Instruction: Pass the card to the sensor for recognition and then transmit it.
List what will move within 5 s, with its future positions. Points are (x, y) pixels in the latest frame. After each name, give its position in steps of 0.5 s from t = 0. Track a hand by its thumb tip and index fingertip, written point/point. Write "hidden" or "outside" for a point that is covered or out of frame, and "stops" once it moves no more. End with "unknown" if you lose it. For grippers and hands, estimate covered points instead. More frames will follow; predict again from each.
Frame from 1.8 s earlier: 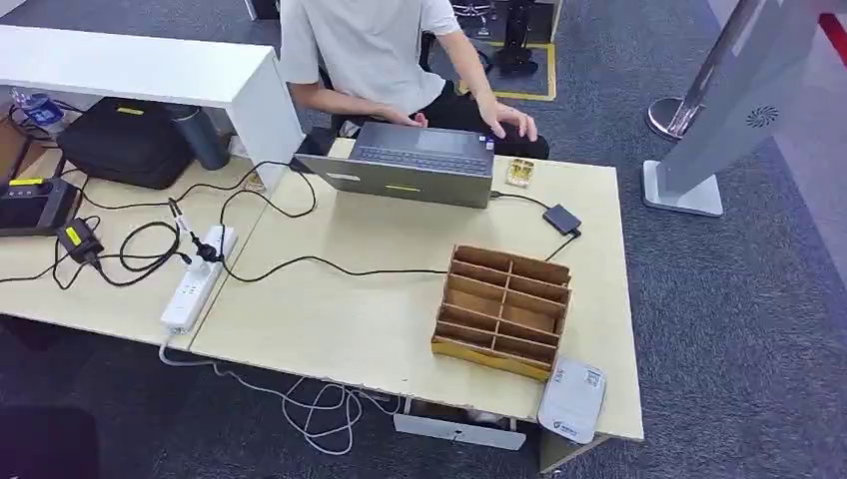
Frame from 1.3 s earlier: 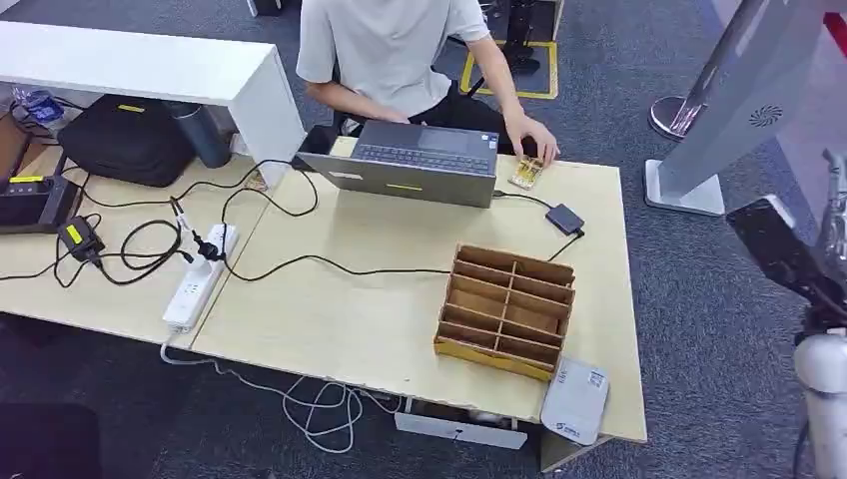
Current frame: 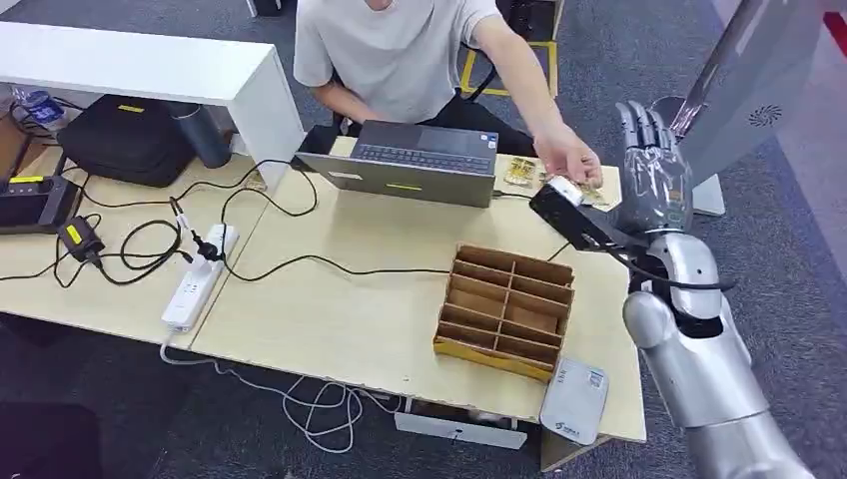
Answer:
yellow printed card: (586, 193) (586, 181) (596, 200) (609, 226) (615, 254) (604, 272) (601, 281) (611, 310) (615, 348) (610, 368) (594, 385)
robot hand: (602, 205)/(622, 105) (590, 186)/(597, 160) (596, 203)/(603, 192) (606, 229)/(618, 219) (610, 257)/(626, 246) (597, 277)/(614, 262) (595, 286)/(611, 272) (605, 314)/(623, 301) (607, 352)/(625, 338) (602, 373)/(620, 358) (590, 388)/(605, 372)
human hand on the left: (381, 123)/(380, 134) (379, 124)/(378, 135) (380, 123)/(378, 133) (381, 121)/(378, 131) (377, 118)/(371, 131) (362, 107)/(350, 128) (359, 102)/(345, 124) (384, 111)/(378, 126) (408, 119)/(408, 129) (417, 120)/(414, 130) (418, 120)/(414, 130)
human hand on the right: (553, 176)/(580, 181) (555, 178)/(578, 178) (536, 157)/(556, 157) (512, 130)/(530, 132) (494, 99)/(511, 104) (484, 66)/(504, 67) (475, 56)/(497, 54) (484, 65)/(502, 69) (489, 85)/(505, 92) (483, 118)/(503, 126) (478, 134)/(504, 143)

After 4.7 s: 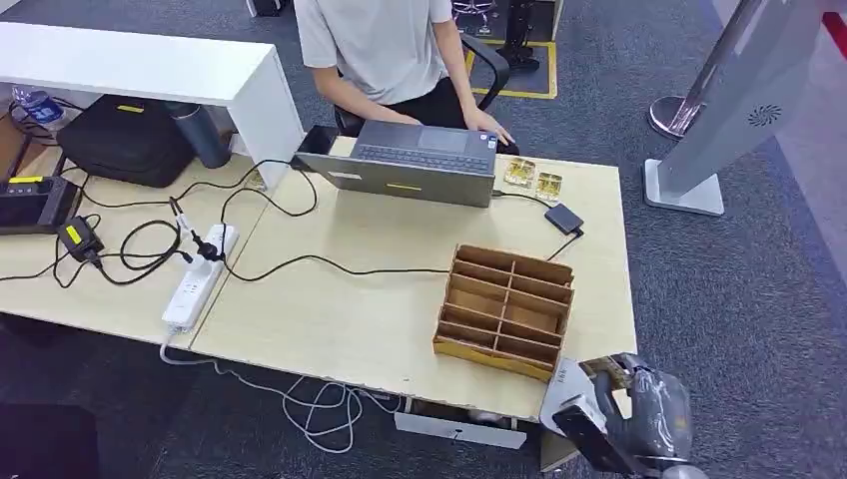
yellow printed card: (607, 372) (585, 393) (586, 371) (618, 233) (570, 187) (544, 160) (552, 166) (561, 172) (569, 179) (545, 173) (525, 173)
yellow printed card: (548, 187) (548, 187) (548, 187) (548, 187) hidden hidden hidden hidden (525, 176) stops
robot hand: (601, 377)/(618, 361) (582, 396)/(596, 380) (582, 372)/(598, 357) (613, 237)/(633, 224) (565, 193)/(580, 173) (545, 171)/(551, 147) (533, 236)/(547, 192) (521, 301)/(543, 238) (510, 367)/(539, 283) (472, 405)/(483, 326) (462, 393)/(451, 323)
human hand on the right: (479, 134)/(503, 143) (478, 134)/(504, 143) (511, 106)/(521, 119) (525, 168)/(532, 185) (551, 175)/(547, 200) (537, 151)/(533, 165) (543, 159)/(546, 171) (549, 167)/(558, 176) (555, 175)/(570, 181) (536, 161)/(549, 177) (511, 169)/(524, 177)

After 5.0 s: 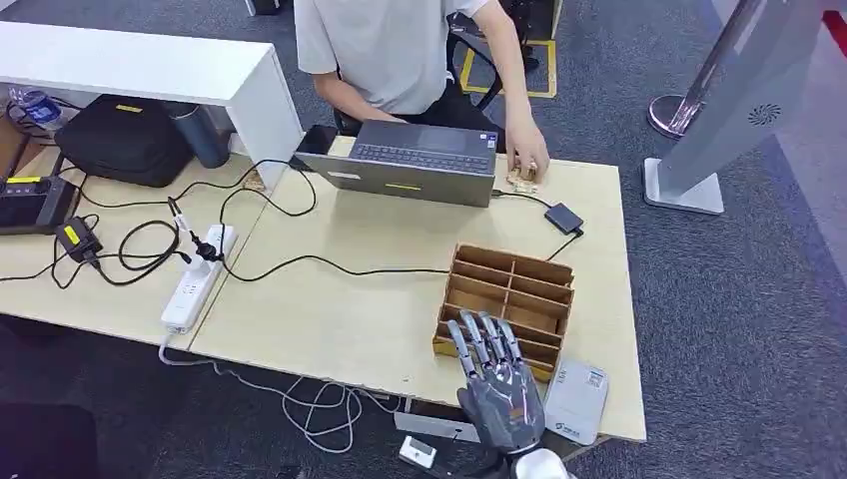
tan printed card: hidden hidden hidden hidden hidden hidden hidden hidden (476, 341) (474, 317) (471, 287)
robot hand: (462, 393)/(451, 323) (463, 385)/(450, 318) (459, 379)/(445, 311) (463, 372)/(452, 304) (478, 367)/(471, 296) (487, 365)/(483, 295) (479, 368)/(474, 298) (483, 355)/(482, 335) (482, 352)/(482, 335) (481, 324)/(482, 307) (481, 290)/(482, 273)
human hand on the right: (511, 169)/(524, 177) (508, 172)/(525, 180) (505, 175)/(527, 182) (506, 177)/(530, 183) (507, 177)/(531, 183) (507, 177)/(531, 183) (507, 177)/(531, 183) (507, 177)/(531, 183) (507, 177)/(531, 183) (509, 177)/(528, 189) (512, 177)/(525, 196)

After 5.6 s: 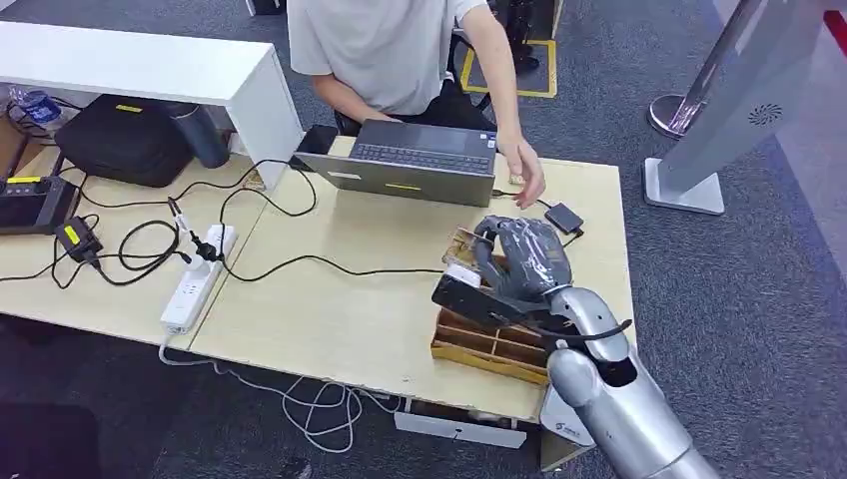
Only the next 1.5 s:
tan printed card: (467, 250) (483, 215) (500, 181) (510, 160)
robot hand: (480, 249)/(482, 232) (492, 220)/(493, 203) (504, 191)/(505, 174) (511, 173)/(512, 156)
human hand on the right: (516, 176)/(521, 205) (515, 168)/(524, 191) (514, 160)/(528, 177) (513, 155)/(529, 168)

